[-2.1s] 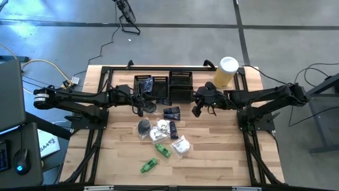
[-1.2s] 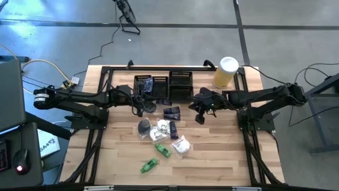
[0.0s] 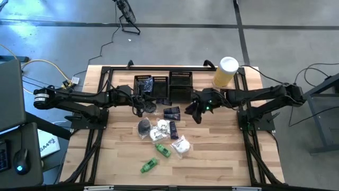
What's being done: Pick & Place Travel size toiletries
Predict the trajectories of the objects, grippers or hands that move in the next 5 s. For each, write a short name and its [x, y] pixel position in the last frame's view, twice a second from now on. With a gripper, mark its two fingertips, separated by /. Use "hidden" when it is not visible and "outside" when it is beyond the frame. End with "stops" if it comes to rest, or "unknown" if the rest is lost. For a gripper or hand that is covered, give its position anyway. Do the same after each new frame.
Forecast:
robot's right gripper: [184, 113]/[185, 110] [179, 114]/[180, 108] [178, 118]/[179, 111] [164, 127]/[166, 119] [165, 124]/[169, 117] [163, 115]/[168, 109] [165, 112]/[170, 107] [164, 106]/[170, 103] [168, 120]/[175, 119] [168, 123]/[175, 121] [168, 119]/[174, 118]

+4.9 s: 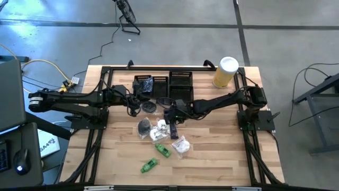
dark blue sachet: [174, 130] [174, 130] [174, 130] [174, 130] [174, 130] [174, 124] [173, 103] [175, 93] [178, 95] stops
robot's right gripper: [168, 119]/[174, 118] [168, 120]/[174, 118] [167, 124]/[173, 122] [170, 124]/[174, 122] [170, 123]/[174, 121] [168, 117]/[172, 115] [175, 90]/[178, 88] [177, 85]/[179, 82] [175, 90]/[177, 86] [175, 85]/[178, 80] [180, 104]/[182, 101]

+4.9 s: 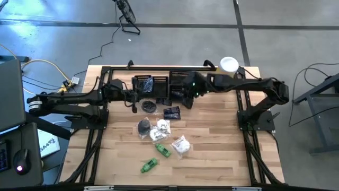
robot's right gripper: [180, 99]/[181, 95] [185, 118]/[186, 118] [189, 131]/[189, 131] [195, 137]/[195, 137] [194, 142]/[195, 141] [189, 148]/[195, 142] [192, 153]/[196, 149] [205, 146]/[207, 143] [200, 141]/[200, 141] [195, 135]/[195, 135] [189, 137]/[193, 134]

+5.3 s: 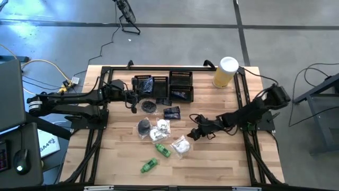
white item in clear bag: [181, 146] [181, 146] [180, 147] [182, 145] [179, 139] [180, 104] [180, 78] [178, 69] [178, 70] [179, 72] [180, 75]
robot's left gripper: [150, 95]/[150, 95] [150, 95]/[150, 95] [150, 95]/[150, 95] [150, 95]/[150, 95] [150, 95]/[150, 95] [150, 93]/[150, 93] [149, 84]/[149, 84] stops
robot's right gripper: [186, 136]/[190, 134] [178, 142]/[181, 139] [181, 141]/[182, 140] [180, 141]/[180, 141] [177, 131]/[178, 131] [182, 94]/[182, 93] [188, 68]/[188, 68] [179, 62]/[179, 62] [181, 65]/[181, 65] [180, 69]/[180, 69] [178, 69]/[181, 65]

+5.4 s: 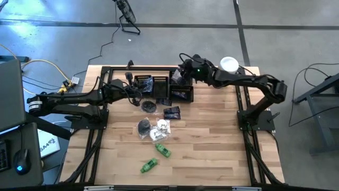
robot's left gripper: [147, 85]/[147, 85] [149, 89]/[149, 89] [149, 90]/[149, 90] [150, 93]/[150, 93] [149, 93]/[149, 93] [150, 94]/[150, 94] [150, 93]/[150, 93] [150, 93]/[150, 93] [145, 93]/[145, 93] [142, 94]/[142, 94] [139, 95]/[139, 95]
robot's right gripper: [176, 69]/[177, 67] [172, 84]/[172, 84] [170, 99]/[170, 99] [171, 113]/[171, 113] [174, 117]/[174, 117] [172, 112]/[172, 112] [174, 103]/[174, 103] [174, 102]/[174, 102] [172, 102]/[172, 102] [171, 101]/[171, 101] [172, 104]/[172, 104]

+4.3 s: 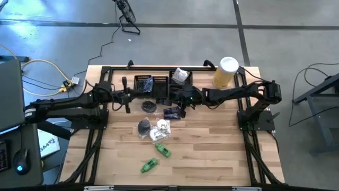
robot's right gripper: [172, 102]/[172, 102] [171, 102]/[171, 102] [167, 101]/[167, 101] [168, 106]/[168, 106] [168, 110]/[168, 106] [164, 114]/[165, 104] [163, 116]/[163, 109] [166, 119]/[166, 112] stops

